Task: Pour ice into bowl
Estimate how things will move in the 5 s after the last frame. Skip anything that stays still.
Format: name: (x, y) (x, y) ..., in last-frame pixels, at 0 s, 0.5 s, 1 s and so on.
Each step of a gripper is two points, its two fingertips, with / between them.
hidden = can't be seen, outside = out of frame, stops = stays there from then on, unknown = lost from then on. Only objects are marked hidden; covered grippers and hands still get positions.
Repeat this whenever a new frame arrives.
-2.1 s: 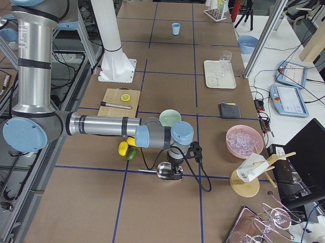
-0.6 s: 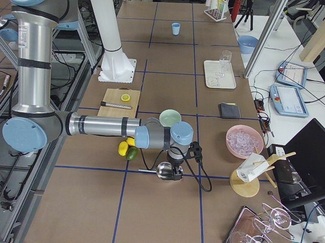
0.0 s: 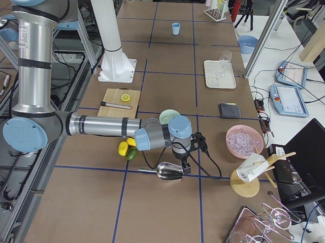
pale green bowl: (170, 119) (170, 119) (170, 119) (170, 119) (170, 119) (171, 108) (173, 94) (174, 72) (175, 61) stops
robot's right gripper: (179, 154)/(186, 170) (181, 130)/(188, 145) (176, 117)/(179, 130) (170, 121)/(172, 132) (171, 125)/(171, 130) (172, 121)/(172, 121) (174, 99)/(174, 99) (173, 76)/(173, 76) (175, 65)/(175, 65) (174, 67)/(174, 67) (174, 67)/(173, 69)

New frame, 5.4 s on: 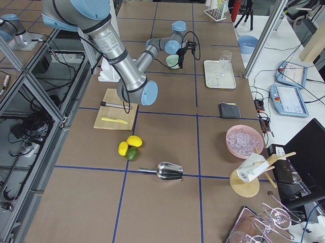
robot's left gripper: outside/(183, 1) outside/(186, 0) outside outside (192, 2)/(189, 6) (186, 8)/(183, 12) (180, 16)/(178, 21) (176, 20)/(174, 25) (174, 22)/(173, 27) (174, 26)/(173, 31) (174, 28)/(173, 33)
robot's right gripper: (182, 61)/(181, 68) (192, 74)/(195, 84) (198, 116)/(207, 129) (187, 147)/(195, 164) (173, 153)/(177, 171) (170, 153)/(173, 171) (168, 154)/(172, 172) stops

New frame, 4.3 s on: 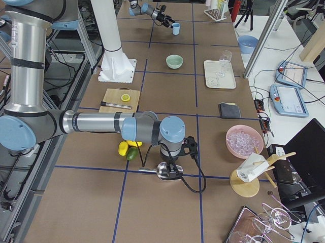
light blue cup: (176, 29) (176, 29) (176, 29) (176, 29) (176, 29) (177, 28) (178, 28) (181, 29) (184, 32) (184, 37) (184, 42)
robot's left gripper: (174, 23)/(172, 28) (174, 28)/(173, 33) (175, 28)/(173, 33) (175, 28)/(174, 34) (178, 29)/(177, 34) (179, 30)/(178, 34) (179, 31)/(178, 35) (183, 30)/(181, 35) (189, 33)/(185, 40) (190, 39)/(186, 46) (190, 42)/(186, 49)

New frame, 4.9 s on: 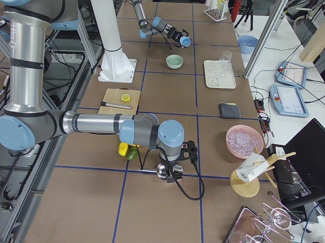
light blue cup: (185, 41) (182, 44) (179, 46) (176, 47) (177, 45) (178, 44) (178, 42) (183, 39) (187, 33) (187, 26) (186, 18)
robot's left gripper: (190, 42)/(186, 49) (188, 45)/(184, 51) (183, 46)/(180, 51) (182, 46)/(180, 50) (182, 44)/(181, 47) (182, 44)/(181, 47) (183, 41)/(181, 45) (189, 40)/(186, 46) (195, 34)/(190, 40) (190, 28)/(186, 33) (188, 21)/(187, 24)
robot's right gripper: (167, 159)/(170, 178) (167, 160)/(169, 179) (165, 161)/(166, 181) (164, 162)/(164, 182) (163, 163)/(163, 183) stops

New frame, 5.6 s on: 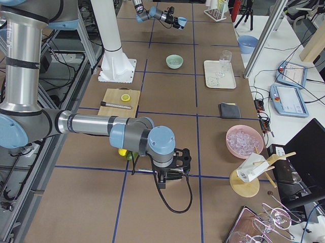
light blue cup: (181, 23) (179, 25) (178, 27) (177, 28) (176, 28) stops
robot's left gripper: (183, 25)/(183, 29) (180, 27)/(180, 32) (180, 28)/(179, 33) (179, 29)/(179, 33) (178, 30)/(178, 34) (177, 30)/(177, 34) (177, 28)/(176, 33) (177, 26)/(177, 31) (178, 24)/(177, 29) (178, 22)/(176, 27) (182, 20)/(179, 26)

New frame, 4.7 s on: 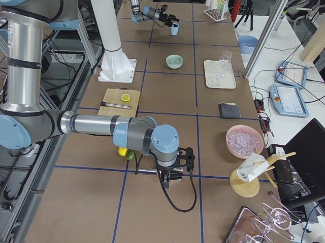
robot's left gripper: (179, 22)/(176, 27) (186, 18)/(182, 24) (197, 8)/(192, 16) outside/(199, 0) outside outside stops
robot's right gripper: (166, 163)/(166, 183) (166, 163)/(166, 183) (166, 163)/(166, 183) (166, 163)/(166, 183) (166, 163)/(166, 183) (169, 156)/(170, 176) (175, 129)/(178, 147) (180, 92)/(185, 106) (177, 64)/(180, 77) (176, 58)/(177, 68) (177, 60)/(177, 68)

